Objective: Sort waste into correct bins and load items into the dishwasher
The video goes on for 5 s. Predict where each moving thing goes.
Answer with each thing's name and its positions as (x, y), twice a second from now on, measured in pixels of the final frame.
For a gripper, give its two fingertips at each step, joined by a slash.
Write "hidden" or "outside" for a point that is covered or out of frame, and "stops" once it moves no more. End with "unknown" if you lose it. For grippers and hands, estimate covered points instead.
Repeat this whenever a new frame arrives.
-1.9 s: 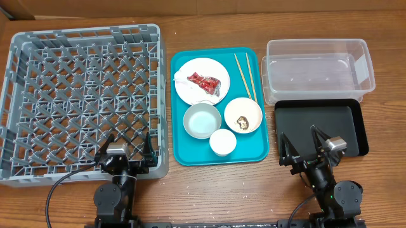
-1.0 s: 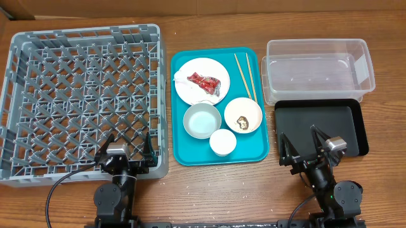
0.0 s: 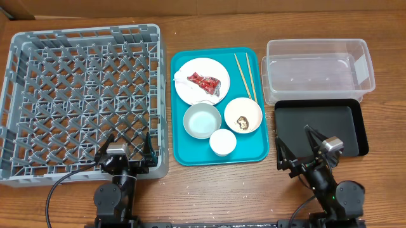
red wrapper: (204, 84) (204, 84) (204, 84) (204, 84) (204, 84) (206, 76) (282, 14) (293, 57) hidden (298, 74) (298, 74)
crumpled white napkin: (195, 87) (195, 87) (195, 87) (195, 87) (195, 87) (201, 83) (273, 29) (289, 57) (296, 69) stops
robot's right gripper: (277, 138)/(305, 126) (276, 101)/(306, 88) (199, 79)/(222, 68) (197, 83)/(221, 73) (196, 83)/(219, 75) (208, 82)/(209, 82) (315, 28)/(316, 28) (305, 47)/(325, 61) (276, 67)/(296, 75) (227, 100)/(242, 104) (223, 106)/(232, 110)

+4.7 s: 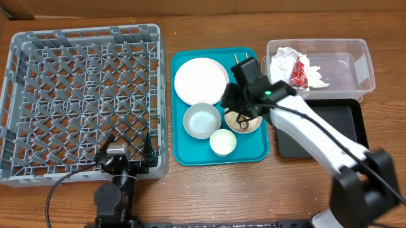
pale pink bowl: (243, 115) (245, 116) (247, 116) (258, 115) (276, 114) (295, 113) (300, 117) (299, 118) (317, 113) (322, 113) (320, 120)
brown food scrap: (242, 123) (245, 123) (248, 123) (261, 123) (281, 121) (301, 120) (308, 126) (311, 132) (322, 134) stops
white rice: (243, 118) (245, 119) (247, 119) (259, 119) (278, 118) (297, 117) hidden (302, 142) (304, 137) stops
robot's right gripper: (223, 99)/(235, 104) (225, 107)/(232, 110) (230, 110)/(231, 110) (234, 112)/(234, 112) (263, 105)/(263, 105) (283, 107)/(284, 107) (296, 112)/(296, 112) (300, 114)/(300, 114) (321, 108)/(321, 108) (328, 106)/(328, 106) (325, 109)/(325, 109)

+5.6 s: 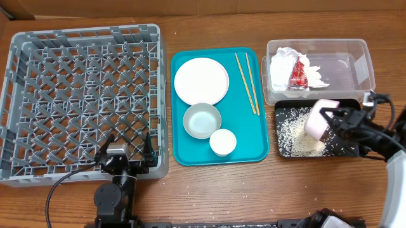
pale pink bowl: (321, 119) (268, 96) (249, 111) (243, 119) stops
robot's left gripper: (114, 135)/(147, 134) (114, 135)/(147, 134) (114, 135)/(147, 134) (114, 135)/(147, 134) (114, 135)/(147, 134) (114, 135)/(147, 134) (115, 131)/(149, 131) (107, 121)/(146, 124) (137, 84)/(169, 91) (165, 99)/(186, 93) (167, 101)/(187, 95)
robot's right gripper: (319, 110)/(319, 110) (252, 98)/(252, 98) (232, 114)/(232, 114) (226, 117)/(230, 118) (234, 97)/(243, 98) (241, 116)/(258, 119) (232, 120)/(251, 121) (230, 115)/(249, 117) (231, 114)/(252, 116) (234, 133)/(251, 135) (230, 145)/(238, 146)

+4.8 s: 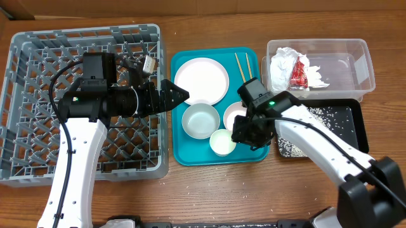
white cup: (223, 142) (223, 144) (217, 103) (207, 93) (200, 94) (199, 95) (200, 96) (165, 104) (140, 151) (144, 152) (147, 154)
robot's left gripper: (167, 102)/(187, 95) (168, 101)/(186, 95) (191, 96)/(194, 98) (194, 94)/(192, 96) (196, 96)/(195, 97) (196, 95)/(194, 97) (195, 95)/(195, 96) (148, 106)/(164, 104) (127, 151)/(144, 146) (126, 153)/(143, 148) (124, 154)/(150, 145)
robot's right gripper: (233, 139)/(245, 142) (233, 149)/(233, 149) (224, 93)/(224, 93) (216, 93)/(216, 93) (208, 95)/(208, 95) (205, 97)/(205, 97) (201, 95)/(212, 96) (224, 95)/(246, 102) (229, 97)/(252, 105) stops

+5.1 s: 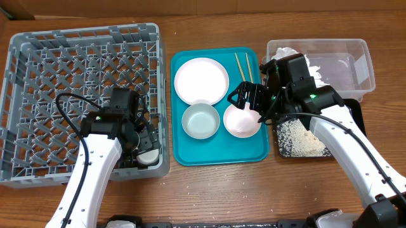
pale pink bowl: (242, 120) (242, 120) (242, 120) (245, 120) (248, 120) (249, 120) (249, 120) (249, 120) (249, 120) (250, 120) (252, 122)
white cup: (148, 154) (148, 154) (148, 154) (148, 154) (148, 154) (148, 154) (148, 154) (148, 154) (149, 154) (153, 155) (156, 156)
grey bowl: (200, 121) (200, 121) (200, 121) (204, 122) (209, 123) (180, 100) (134, 59) (119, 51) (122, 59) hidden hidden
robot's left gripper: (123, 155)/(152, 144) (165, 97)/(194, 100) (188, 106)/(209, 114) (186, 105)/(201, 112) (194, 120)/(194, 120) (181, 107)/(182, 107) (101, 51)/(101, 51) (110, 55)/(110, 55) (114, 65)/(114, 65) (124, 75)/(137, 77) (144, 74)/(165, 78)
robot's right gripper: (229, 99)/(253, 106) (230, 99)/(253, 107) (245, 108)/(273, 116) (247, 108)/(276, 115) (247, 108)/(276, 115) (247, 107)/(275, 114) (246, 103)/(274, 110) stops

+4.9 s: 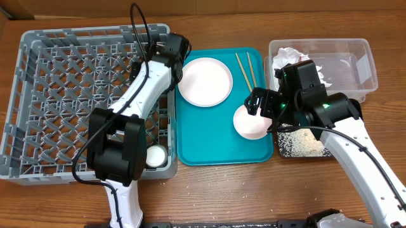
pale pink bowl: (252, 122) (252, 122) (252, 122) (252, 122) (248, 122) (242, 121) (242, 122) (238, 118) (207, 98) (175, 97) (150, 96)
robot's left gripper: (133, 78)/(153, 81) (156, 70)/(179, 74) (192, 71)/(215, 76) (232, 95)/(252, 99) (233, 119)/(247, 121) (224, 112)/(242, 114) (216, 115)/(232, 118) (226, 121)/(226, 121) (164, 92)/(164, 92) (104, 104)/(104, 104) (135, 92)/(135, 92)
robot's right gripper: (246, 103)/(274, 110) (246, 103)/(274, 110) (246, 103)/(274, 109) (299, 75)/(328, 90) (320, 75)/(350, 93) (312, 72)/(340, 91) (305, 73)/(333, 92) stops

